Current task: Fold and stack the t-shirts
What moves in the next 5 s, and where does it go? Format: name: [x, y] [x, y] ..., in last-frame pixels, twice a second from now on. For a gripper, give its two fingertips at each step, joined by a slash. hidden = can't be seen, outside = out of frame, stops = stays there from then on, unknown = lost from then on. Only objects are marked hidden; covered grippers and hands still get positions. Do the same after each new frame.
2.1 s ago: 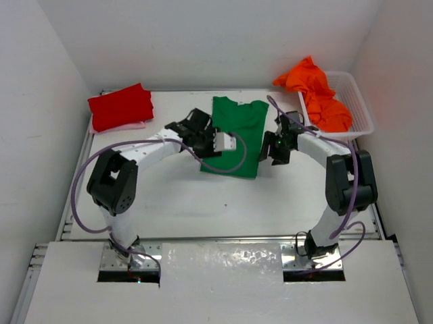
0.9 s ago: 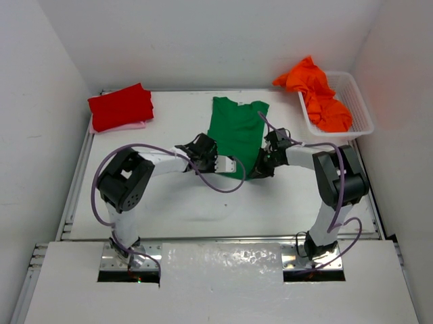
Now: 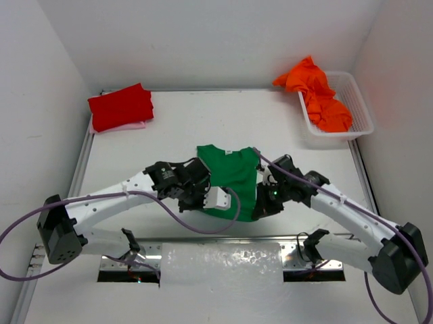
green t-shirt: [227, 182] [226, 175] [224, 168] [223, 164] [223, 163] [223, 163] [225, 163] [230, 163] [235, 164] stops
robot's left gripper: [196, 207]/[196, 209] [196, 157]/[197, 158] [204, 145]/[205, 146] [196, 120]/[206, 129] [198, 118]/[209, 126] [201, 136]/[207, 140] [207, 138]/[208, 138] [217, 133]/[218, 134] [209, 134]/[219, 139] [187, 87]/[207, 98] [202, 148]/[218, 155]
robot's right gripper: [253, 217]/[254, 217] [251, 168]/[251, 168] [255, 162]/[255, 162] [268, 143]/[273, 145] [251, 136]/[264, 138] [246, 148]/[252, 148] [252, 147]/[252, 147] [259, 151]/[260, 151] [267, 155]/[274, 156] [269, 143]/[283, 145] [258, 167]/[270, 172]

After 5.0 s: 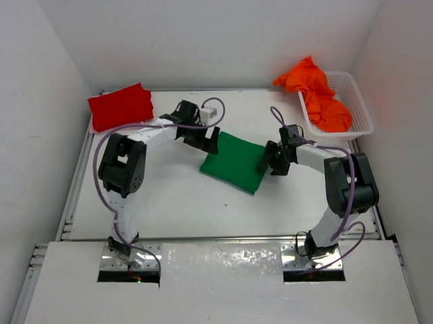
green t-shirt: [237, 163] [236, 163] [232, 163] [193, 146] [178, 116] [159, 109] [139, 102] [124, 97] [123, 101] [119, 103] [117, 103]
robot's left gripper: [201, 146]/[218, 152] [210, 152]/[224, 155] [217, 157]/[218, 157] [179, 143]/[181, 143] [168, 105]/[170, 105] [163, 90]/[165, 90] [140, 79]/[142, 80] [110, 93]/[111, 93] [91, 104]/[108, 102] [78, 108]/[96, 106] [71, 85]/[92, 84]
robot's right gripper: [258, 168]/[271, 173] [254, 163]/[266, 167] [255, 163]/[267, 168] [262, 158]/[275, 161] [264, 160]/[277, 162] [266, 162]/[280, 164] [267, 164]/[281, 167] [267, 161]/[281, 164] [265, 157]/[279, 160] [267, 125]/[280, 127] [318, 89]/[330, 98]

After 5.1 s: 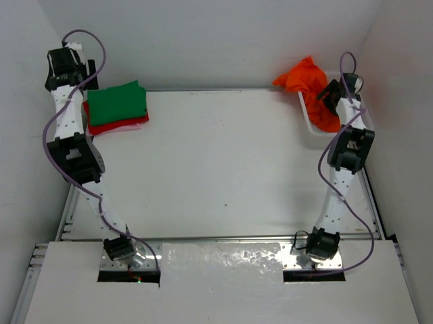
orange t-shirt: [316, 96] [313, 92] [314, 90] [290, 104] [241, 154] [210, 185] [210, 185] [212, 183] [215, 154] [228, 144] [239, 164]
robot's left gripper: [73, 83]/[95, 83] [92, 98]/[114, 102] [90, 101]/[112, 106] [99, 95]/[121, 99] [112, 97]/[133, 100] [125, 117]/[144, 124] [184, 194]/[190, 218] [188, 210]/[188, 212] [179, 145]/[181, 146] [165, 125]/[167, 127] [180, 131]/[181, 133]
robot's right gripper: [318, 100]/[330, 110] [316, 107]/[316, 107] [329, 86]/[329, 86] [359, 18]/[360, 18] [250, 69]/[250, 69] [247, 135]/[259, 135] [248, 149]/[263, 148] [246, 153]/[254, 152] [267, 139]/[267, 139] [305, 121]/[305, 121] [292, 117]/[293, 117]

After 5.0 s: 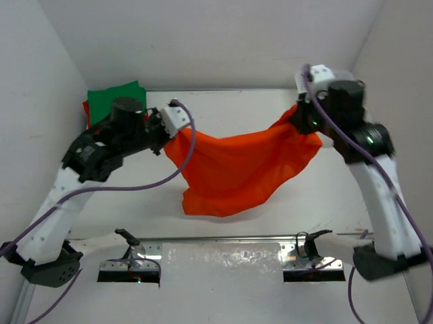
orange t-shirt: [239, 165] [240, 166] [240, 167] [241, 169] [245, 165] [247, 164] [244, 156] [238, 140] [234, 143] [219, 159] [220, 160]
robot's left gripper: [180, 131]/[181, 133] [182, 134]/[196, 152] [155, 145]/[167, 154] [146, 148]/[159, 156] [154, 151]/[166, 160] [183, 174]/[190, 190] [184, 175]/[185, 176] [171, 118]/[172, 120] [156, 101]/[157, 104] [174, 100]/[175, 101] [152, 92]/[167, 101]
robot's right gripper: [292, 117]/[293, 117] [254, 126]/[273, 121] [223, 185]/[231, 176] [202, 228]/[210, 214] [226, 203]/[226, 203] [257, 176]/[258, 176] [266, 174]/[266, 174] [299, 116]/[300, 116] [335, 99]/[335, 99] [277, 88]/[277, 88] [266, 100]/[278, 98]

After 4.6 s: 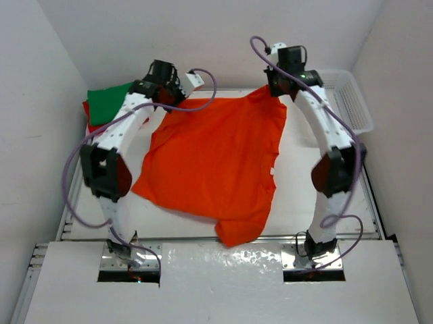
orange t-shirt: [216, 161] [220, 159] [224, 157] [224, 157] [224, 157] [226, 155] [228, 154] [233, 148] [239, 109] [239, 103] [230, 152]
robot's left gripper: [176, 104]/[178, 106] [147, 91]/[163, 99] [138, 140]/[145, 153] [142, 166]/[144, 180] [147, 171]/[147, 172] [161, 184]/[162, 186] [160, 186]/[161, 187] [164, 172]/[165, 173] [159, 33]/[160, 34] [158, 117]/[159, 118] [146, 184]/[146, 186]
robot's right gripper: [274, 90]/[274, 90] [267, 97]/[279, 96] [271, 143]/[288, 143] [263, 203]/[277, 207] [264, 204]/[265, 204] [279, 190]/[292, 194] [273, 211]/[286, 214] [279, 180]/[279, 180] [297, 37]/[298, 37] [285, 124]/[285, 124] [273, 199]/[274, 199]

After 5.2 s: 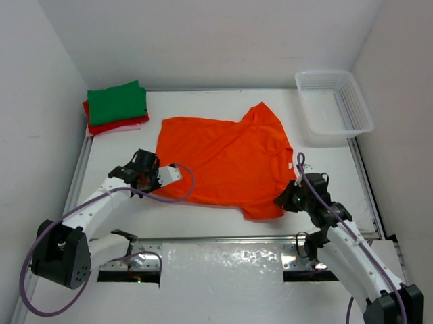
robot's left gripper: [145, 187]/[146, 188] [143, 198]/[144, 200] [138, 172]/[147, 192] [155, 108]/[169, 114] [154, 117]/[170, 120] [167, 120]/[171, 120] [161, 119]/[162, 119] [164, 108]/[175, 109] [177, 118]/[178, 118] [162, 119]/[163, 119] [149, 88]/[169, 92]
robot's right gripper: [275, 200]/[275, 200] [276, 220]/[276, 220] [286, 196]/[294, 198] [256, 89]/[267, 90] [261, 99]/[272, 101] [258, 105]/[259, 105] [277, 102]/[278, 102] [270, 102]/[270, 103] [269, 103]/[269, 103] [273, 96]/[274, 96] [262, 86]/[278, 94]

